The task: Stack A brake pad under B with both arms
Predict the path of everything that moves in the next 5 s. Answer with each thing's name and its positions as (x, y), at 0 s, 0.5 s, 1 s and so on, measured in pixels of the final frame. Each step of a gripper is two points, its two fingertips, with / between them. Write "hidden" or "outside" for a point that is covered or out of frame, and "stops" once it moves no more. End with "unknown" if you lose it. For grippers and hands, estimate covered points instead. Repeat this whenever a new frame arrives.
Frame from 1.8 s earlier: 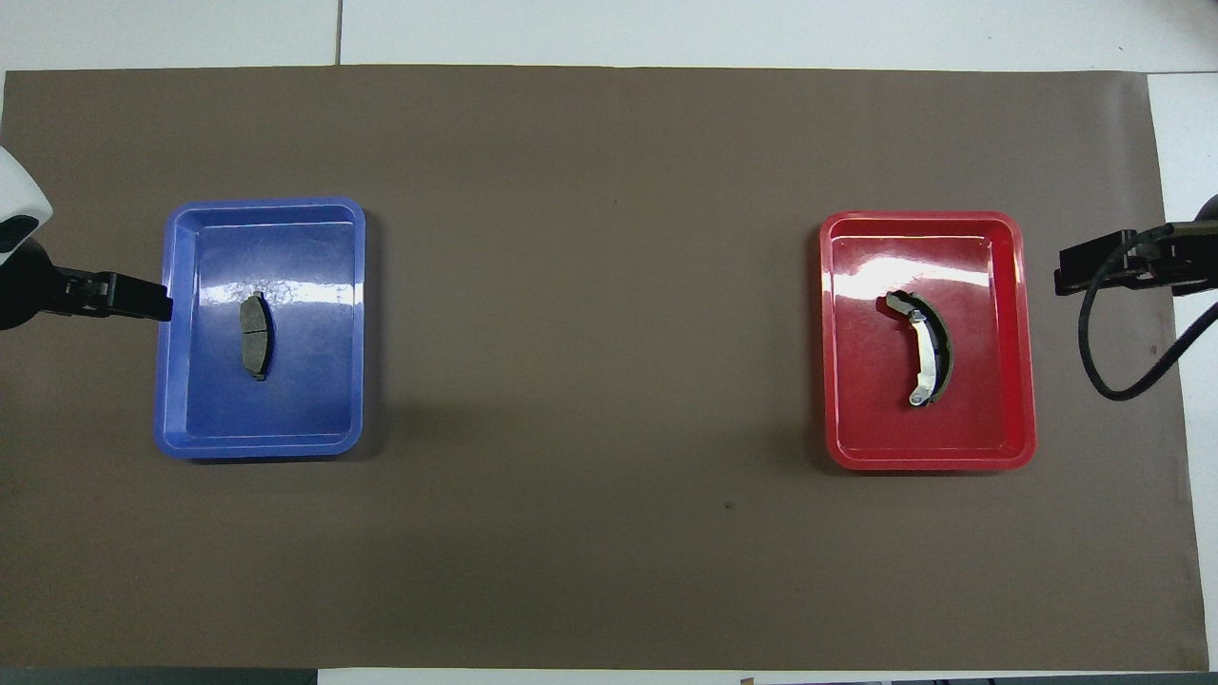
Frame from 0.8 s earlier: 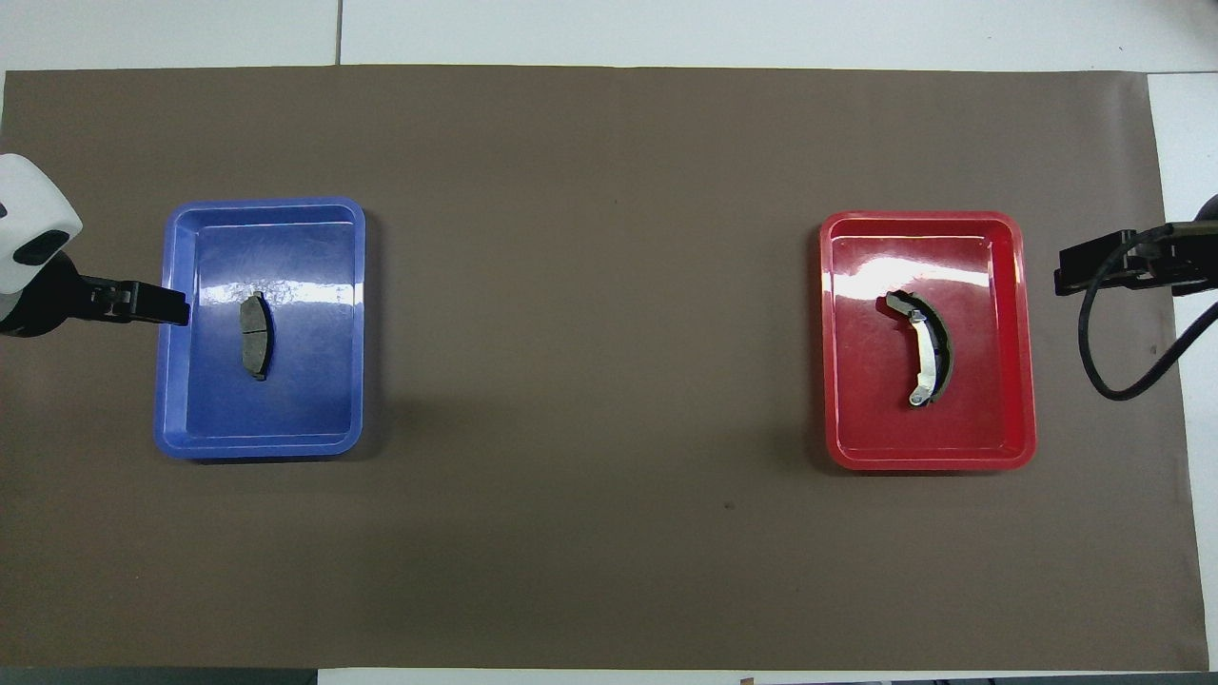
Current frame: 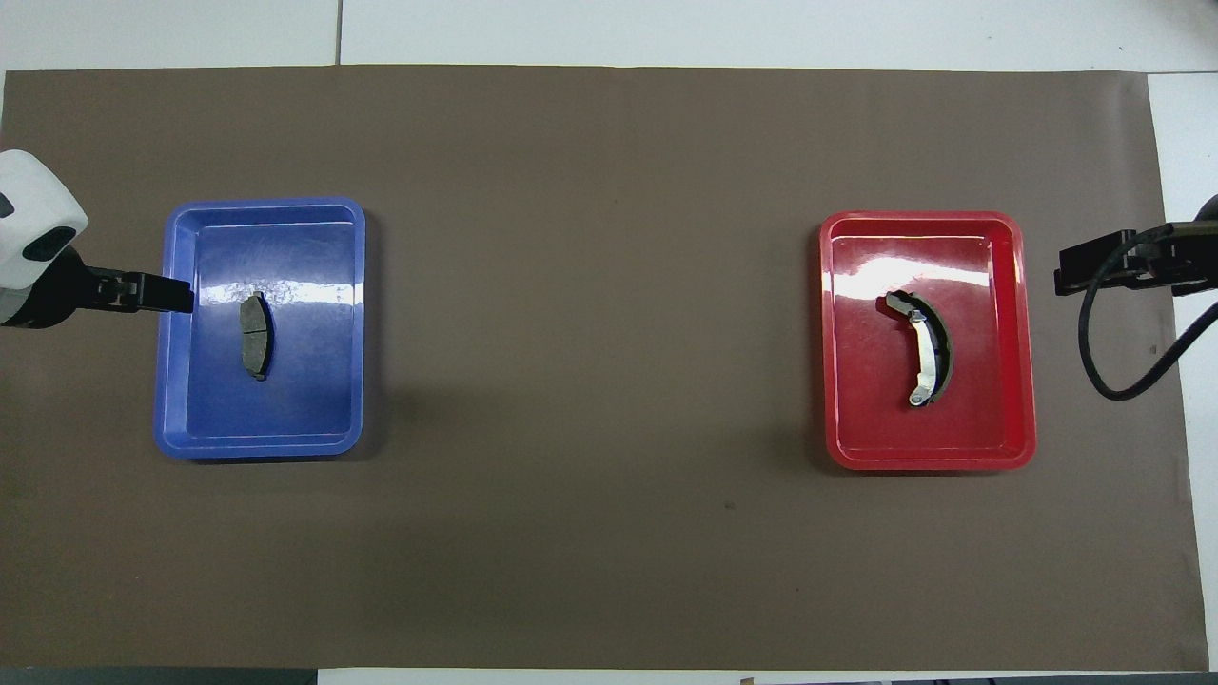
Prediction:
small dark grey brake pad: (255, 335) (255, 335) (255, 335) (251, 324) (244, 308) (362, 315) (534, 335) (565, 344) stops
robot's left gripper: (176, 297)/(87, 294) (228, 272)/(150, 269) (264, 303)/(201, 303) (261, 325)/(229, 326) (249, 311)/(222, 311) (367, 284)/(338, 285) (547, 318)/(520, 322) (576, 325)/(545, 332) (537, 283)/(470, 301) (308, 257)/(229, 259) (175, 294)/(89, 294)
robot's right gripper: (1176, 280)/(1065, 280) (1176, 280)/(1065, 280) (1176, 280)/(1065, 280) (1176, 280)/(1065, 280) (1176, 280)/(1065, 280) (1149, 291)/(1043, 291) (1035, 307)/(953, 308) (974, 326)/(905, 330) (972, 341)/(907, 344) (957, 346)/(908, 348) (944, 343)/(914, 345)

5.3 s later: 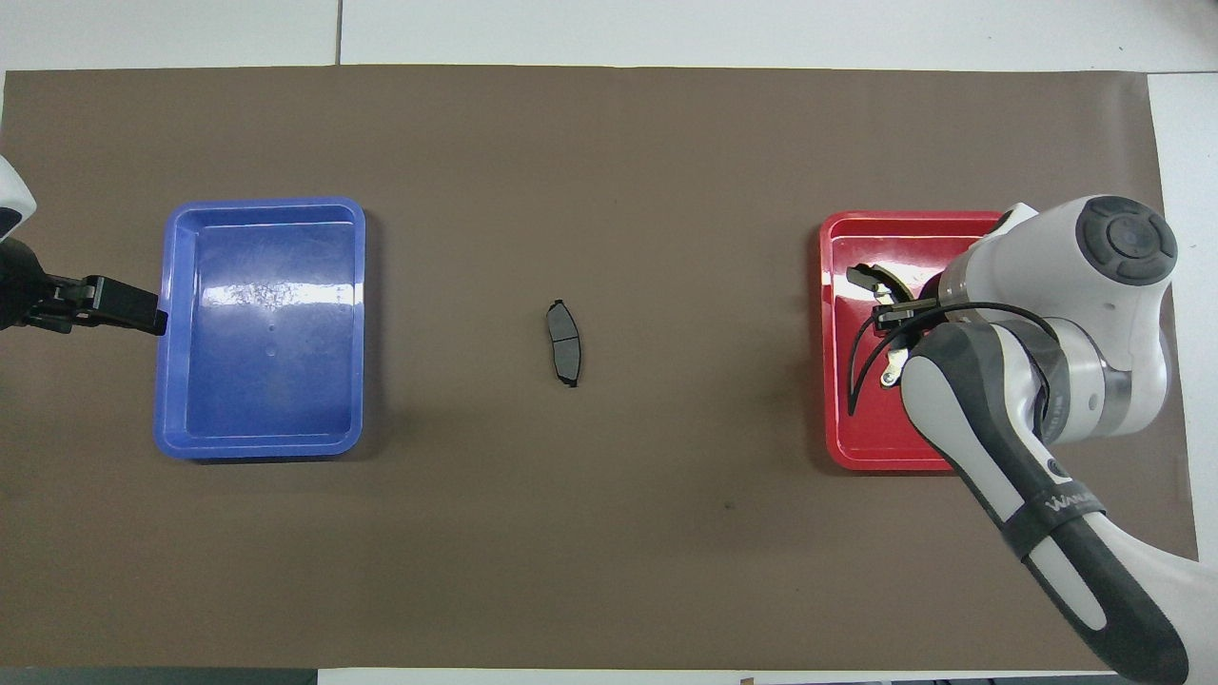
curved black and silver brake shoe: (889, 322) (750, 312) (641, 310) hidden hidden hidden hidden hidden (567, 337) stops
robot's left gripper: (150, 319)/(60, 319) (121, 331)/(29, 330) (119, 321)/(26, 319) (107, 306)/(10, 308) (107, 300)/(10, 304) stops
robot's right gripper: (918, 325)/(887, 328) (776, 308)/(743, 315) (645, 314)/(613, 316) (599, 331)/(569, 334) (587, 325)/(557, 327) (592, 331)/(562, 333) (596, 335)/(564, 337) (613, 326)/(547, 330) (751, 236)/(672, 225) (982, 211)/(886, 200) (1153, 270)/(1047, 254)

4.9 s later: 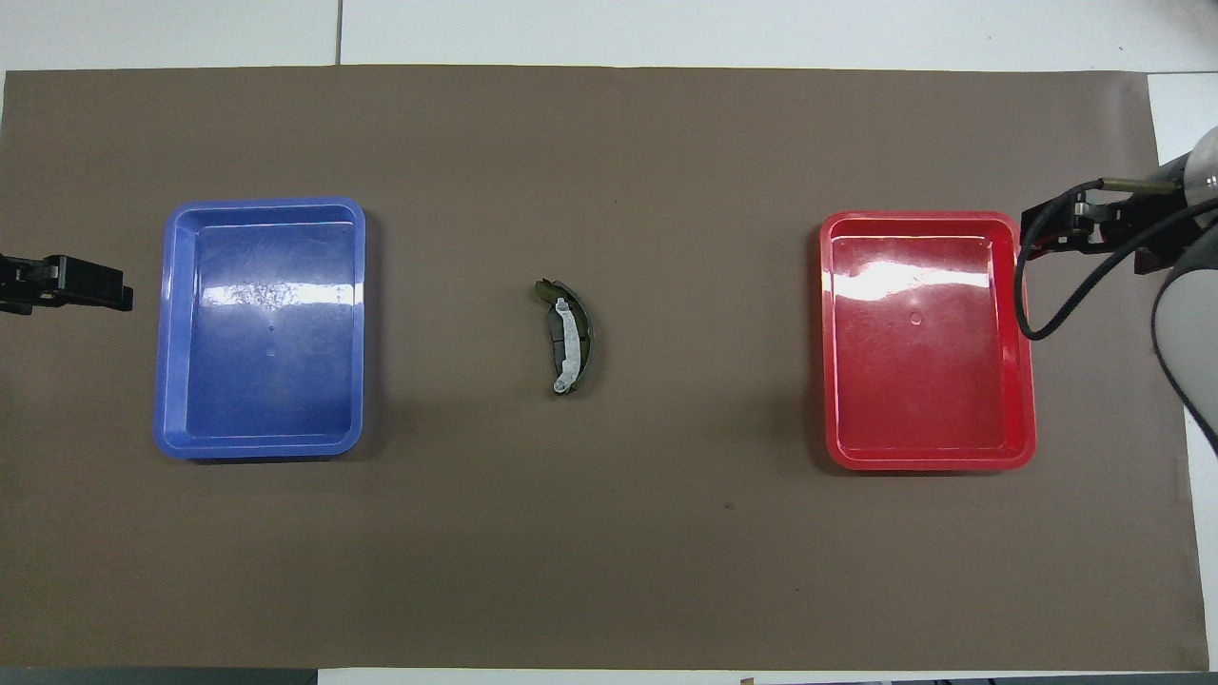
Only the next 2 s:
robot's right gripper: (1139, 259)/(1032, 246) (1175, 283)/(1067, 272) (1184, 293)/(1074, 283) (1174, 301)/(1064, 292) (1187, 302)/(1074, 294)

